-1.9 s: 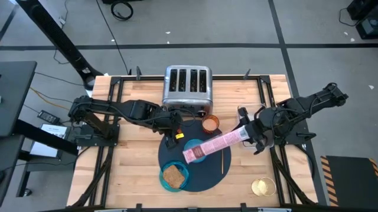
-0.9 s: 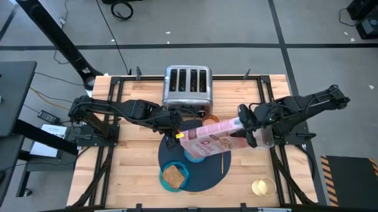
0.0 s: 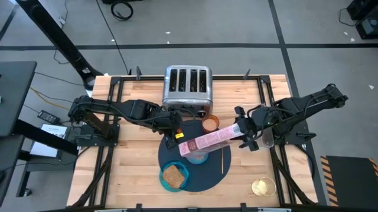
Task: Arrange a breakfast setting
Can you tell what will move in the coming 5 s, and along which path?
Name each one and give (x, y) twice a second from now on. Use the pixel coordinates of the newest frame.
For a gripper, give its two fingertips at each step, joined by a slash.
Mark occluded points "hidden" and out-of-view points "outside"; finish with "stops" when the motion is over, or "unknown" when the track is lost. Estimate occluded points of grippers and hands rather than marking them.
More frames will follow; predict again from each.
pink cereal box: (212, 142) (213, 141) (213, 141) (213, 140) (213, 140) (214, 139) (215, 138) (216, 136) (221, 135) (230, 133) (236, 128)
robot's left gripper: (175, 127)/(178, 135) (175, 127)/(178, 134) (175, 127)/(178, 134) (175, 127)/(178, 134) (175, 127)/(178, 134) (175, 127)/(178, 134) (175, 127)/(178, 134) (175, 127)/(178, 134) (175, 124)/(178, 130) (179, 117)/(182, 123) (189, 102)/(190, 109)
robot's right gripper: (229, 140)/(226, 132) (231, 139)/(228, 131) (231, 139)/(228, 131) (231, 138)/(228, 130) (231, 138)/(228, 130) (231, 138)/(228, 129) (231, 138)/(229, 129) (234, 136)/(231, 128) (238, 134)/(236, 126) (245, 132)/(242, 125) (254, 127)/(251, 119)

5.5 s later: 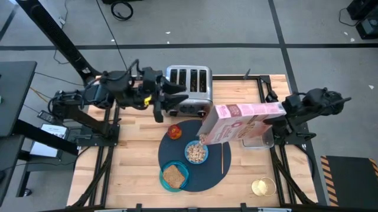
pink cereal box: (242, 122) (264, 93) (267, 75) (248, 70) (231, 68) (222, 63) (202, 59) (163, 63) (136, 65) (127, 69) (124, 76)
robot's left gripper: (188, 89)/(188, 97) (180, 77)/(183, 84) (200, 79)/(205, 94) (215, 81)/(218, 98) (215, 77)/(217, 87) (215, 77)/(215, 77) (195, 69)/(195, 69) (157, 72)/(157, 72) (120, 69)/(120, 69) (126, 80)/(126, 80) (124, 86)/(124, 86)
robot's right gripper: (261, 121)/(257, 113) (282, 105)/(276, 97) (295, 90)/(290, 81) (271, 92)/(268, 82) (253, 89)/(251, 80) (250, 90)/(249, 78) (242, 99)/(242, 80) (237, 110)/(236, 92) (221, 111)/(225, 95) (207, 116)/(213, 98) (213, 122)/(219, 105)

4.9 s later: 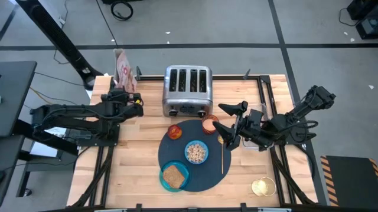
robot's left gripper: (124, 86)/(124, 86) (123, 89)/(126, 89) (124, 93)/(133, 94) (122, 99)/(131, 100) (150, 108)/(152, 113) (156, 116)/(156, 117) (164, 103)/(164, 105) (160, 107)/(160, 109) (153, 113)/(153, 115) (149, 120)/(149, 121) (150, 121)/(150, 123)
robot's right gripper: (212, 120)/(218, 104) (214, 124)/(218, 108) (220, 121)/(223, 105) (237, 111)/(236, 95) (247, 117)/(244, 105) (234, 116)/(234, 113) (233, 93)/(233, 90) (247, 99)/(248, 97) (248, 106)/(248, 103) (242, 109)/(243, 107) (236, 114)/(236, 111)

